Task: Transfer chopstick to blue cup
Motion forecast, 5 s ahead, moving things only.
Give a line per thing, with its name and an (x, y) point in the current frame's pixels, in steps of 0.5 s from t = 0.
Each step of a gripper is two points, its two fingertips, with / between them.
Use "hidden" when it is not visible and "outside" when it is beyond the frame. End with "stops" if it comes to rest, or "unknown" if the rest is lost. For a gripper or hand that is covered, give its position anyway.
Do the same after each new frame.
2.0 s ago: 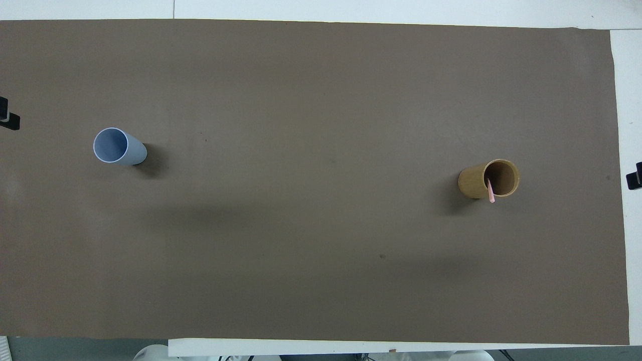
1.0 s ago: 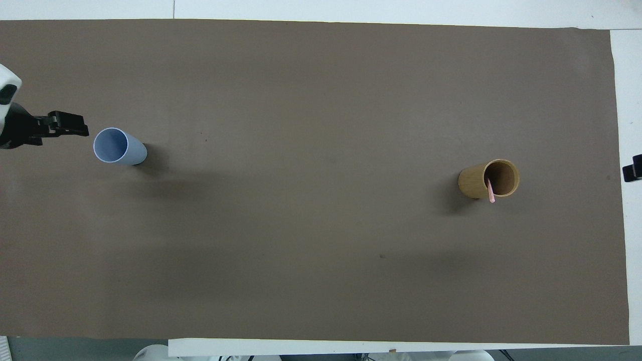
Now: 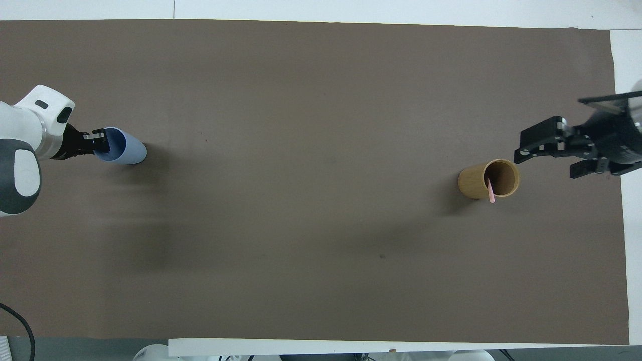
blue cup: (119, 146) (210, 141) (262, 152) stops
pink chopstick: (490, 189) (490, 189) (490, 189) (490, 189) (489, 188) (486, 187) (510, 177) (502, 155) (376, 144) (284, 144) (258, 150)
left gripper: (109, 148)/(102, 146) (209, 140)/(203, 142) (264, 146)/(257, 148) (199, 130)/(192, 130) (34, 114)/(28, 108) (41, 117)/(35, 112) stops
right gripper: (515, 159)/(571, 174) (484, 160)/(523, 188) (492, 178)/(523, 207) (479, 182)/(505, 204) (477, 188)/(494, 203) (479, 194)/(486, 202) (510, 192)/(517, 199) (501, 171)/(508, 182) (350, 145)/(355, 156) (261, 144)/(266, 155) (237, 149)/(241, 159)

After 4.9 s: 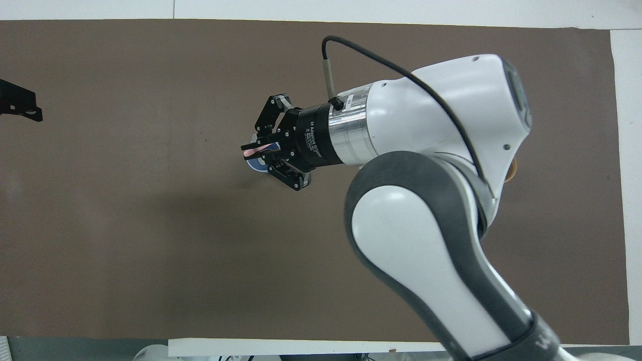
pink chopstick: (262, 148) (243, 158) (242, 169) (245, 168) stops
right gripper: (241, 147)/(245, 157) (220, 155)/(222, 165) (218, 167)/(220, 177) (222, 152)/(227, 181) (294, 72)/(308, 133) (327, 70)/(347, 126) (361, 68)/(387, 119) (383, 70)/(414, 116) (387, 76)/(419, 122) (391, 83)/(424, 128) (396, 90)/(430, 135)

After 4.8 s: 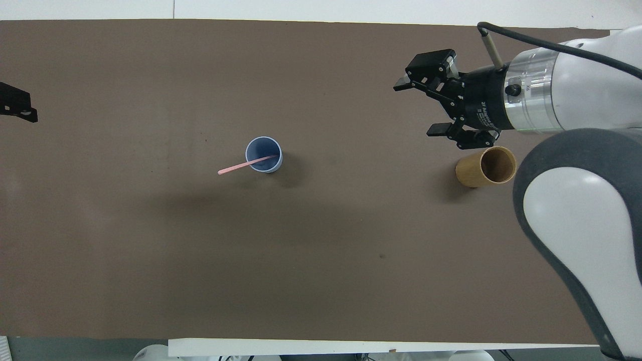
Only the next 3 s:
right gripper: (393, 87)/(427, 132) (401, 95)/(435, 141) (409, 104)/(444, 149) (485, 113)/(519, 163) (555, 135)/(601, 167) (573, 145)/(629, 151) (588, 137)/(640, 137)

